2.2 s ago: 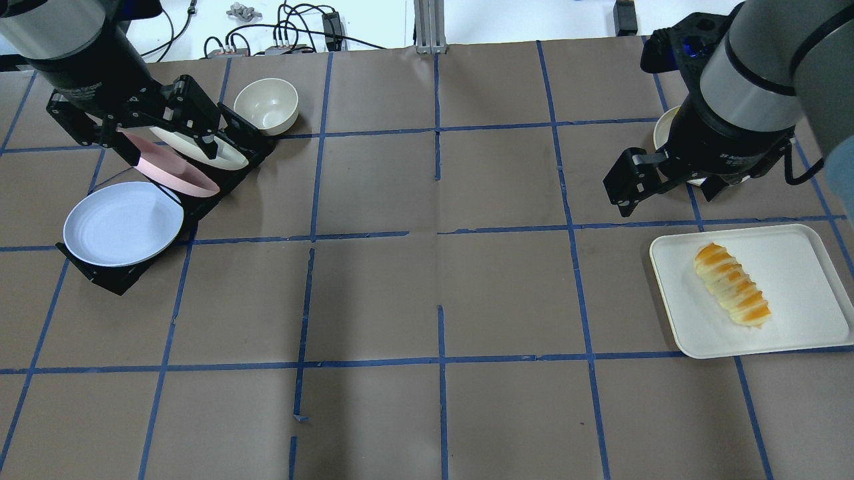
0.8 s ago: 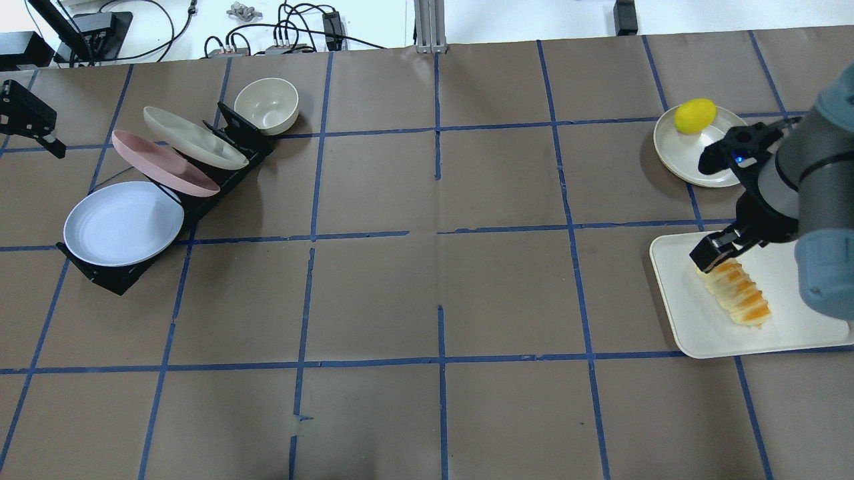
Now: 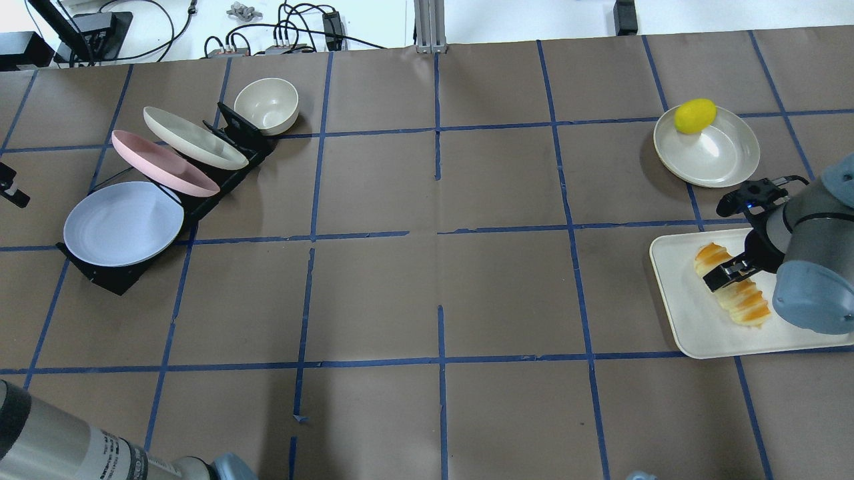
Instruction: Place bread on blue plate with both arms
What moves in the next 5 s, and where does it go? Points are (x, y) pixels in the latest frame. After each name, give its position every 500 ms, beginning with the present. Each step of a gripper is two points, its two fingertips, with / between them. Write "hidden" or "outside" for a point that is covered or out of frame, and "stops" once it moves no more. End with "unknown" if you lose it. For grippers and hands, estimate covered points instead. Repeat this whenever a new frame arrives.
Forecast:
blue plate: (123, 223) (123, 223) (123, 223) (124, 220) (120, 211) (88, 205) (90, 204) (143, 202) (281, 192) (364, 192) (421, 197)
golden bread roll: (731, 284) (731, 284) (740, 280) (783, 269) (811, 273) (718, 291) (665, 276) (653, 233) (614, 208) (606, 201) (610, 198)
robot's left gripper: outside/(22, 202) (39, 216)/(73, 204) (69, 221)/(98, 207) (86, 219)/(99, 213) (82, 202)/(85, 201) (51, 195)/(53, 194) (35, 192)/(38, 191) (125, 185)/(129, 184) (238, 172)/(242, 171) (340, 165)/(344, 165) (380, 171)/(384, 172)
robot's right gripper: (710, 285)/(751, 268) (705, 286)/(743, 270) (716, 281)/(737, 273) (765, 256)/(774, 253) (792, 261)/(801, 259) (700, 274)/(711, 273) (639, 266)/(649, 265) (629, 194)/(639, 193) (590, 187)/(601, 186) (585, 182)/(594, 181) (592, 185)/(602, 183)

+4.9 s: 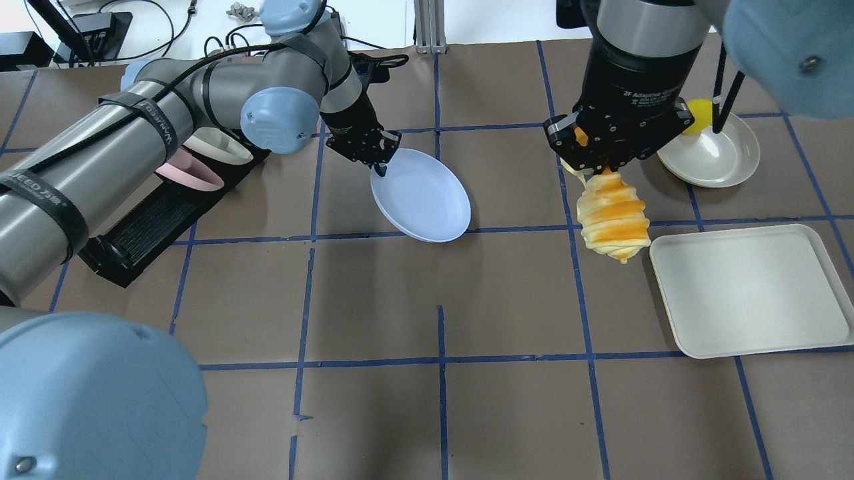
golden bread roll: (608, 199) (622, 197) (584, 210) (512, 227) (466, 226) (442, 220) (410, 215) stops
robot's left gripper: (379, 171)/(382, 171) (375, 171)/(390, 171) (289, 147)/(336, 143) (209, 144)/(265, 139) (181, 140)/(243, 135) (166, 134)/(233, 128) (182, 127)/(248, 118) (193, 125)/(258, 114) (176, 124)/(243, 115) (156, 133)/(226, 128) (157, 135)/(227, 130)
robot's right gripper: (591, 184)/(600, 183) (605, 181)/(614, 179) (573, 194)/(581, 193) (505, 207)/(511, 207) (459, 204)/(465, 204) (415, 198)/(421, 198) (411, 198)/(416, 198) (416, 204)/(421, 204) (409, 206)/(441, 204) (410, 186)/(458, 184) (486, 143)/(546, 136)

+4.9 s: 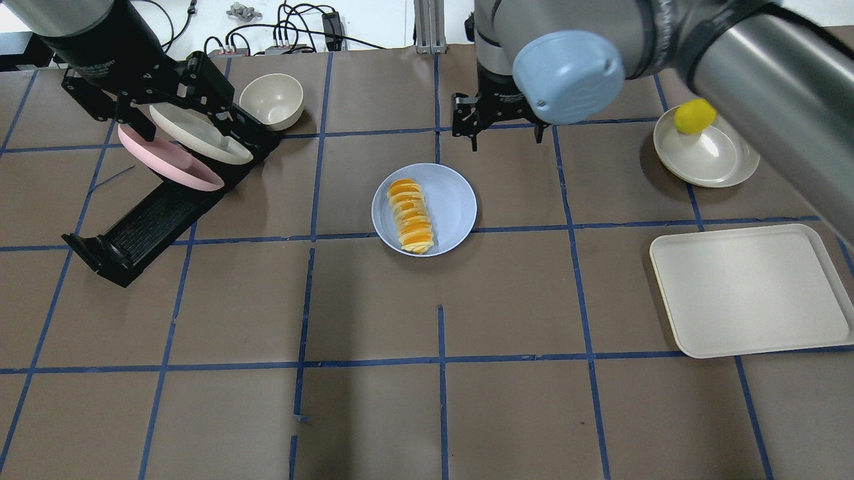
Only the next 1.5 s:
robot's right gripper: (474, 148)/(532, 141) (563, 120)/(636, 115) (596, 125)/(675, 125) (583, 151)/(660, 151)

